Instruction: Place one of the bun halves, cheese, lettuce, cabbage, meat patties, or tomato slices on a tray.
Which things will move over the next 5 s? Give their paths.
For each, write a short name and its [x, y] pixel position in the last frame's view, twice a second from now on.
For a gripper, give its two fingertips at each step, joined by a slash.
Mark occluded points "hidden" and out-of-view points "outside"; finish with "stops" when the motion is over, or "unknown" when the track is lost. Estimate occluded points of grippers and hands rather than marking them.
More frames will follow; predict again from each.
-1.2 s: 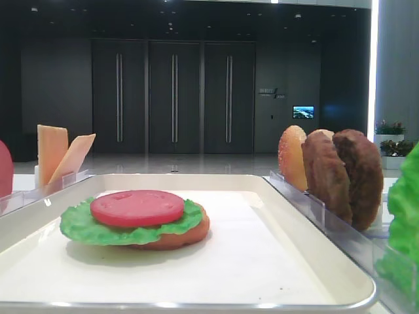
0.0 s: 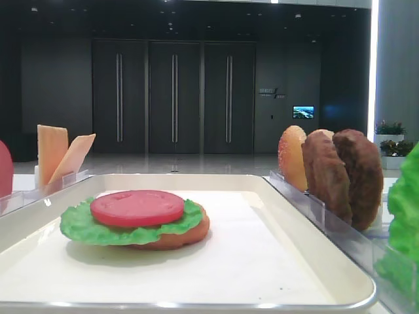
brown meat patty: [327, 179] [327, 179] [327, 179] [327, 179] [327, 179] [327, 179] [266, 144] [181, 95] [116, 80] [116, 159] [125, 181]
red tomato slice: [137, 208] [137, 208] [137, 208] [137, 208] [137, 208] [137, 208] [137, 208] [137, 208] [137, 208] [135, 206] [129, 200]
robot's right gripper: outside outside outside [341, 76]/[378, 78] [280, 97]/[317, 97] [287, 148]/[325, 144] [300, 184]/[320, 181] [258, 111]/[269, 111] [93, 55]/[103, 63] [111, 146]/[122, 153] [116, 168]/[126, 174]

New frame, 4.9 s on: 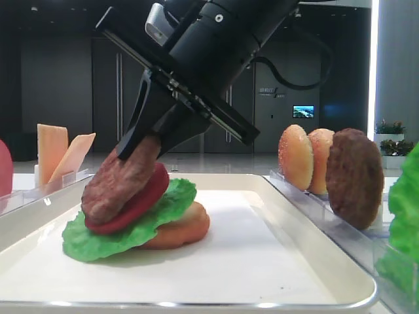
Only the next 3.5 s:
brown meat patty: [121, 179] [137, 188] [150, 196] stops
red tomato slice: [127, 199] [134, 204] [139, 209] stops
robot's right gripper: [116, 168]/[126, 174] [129, 154]/[165, 173] [219, 73]/[252, 79] outside outside outside outside outside

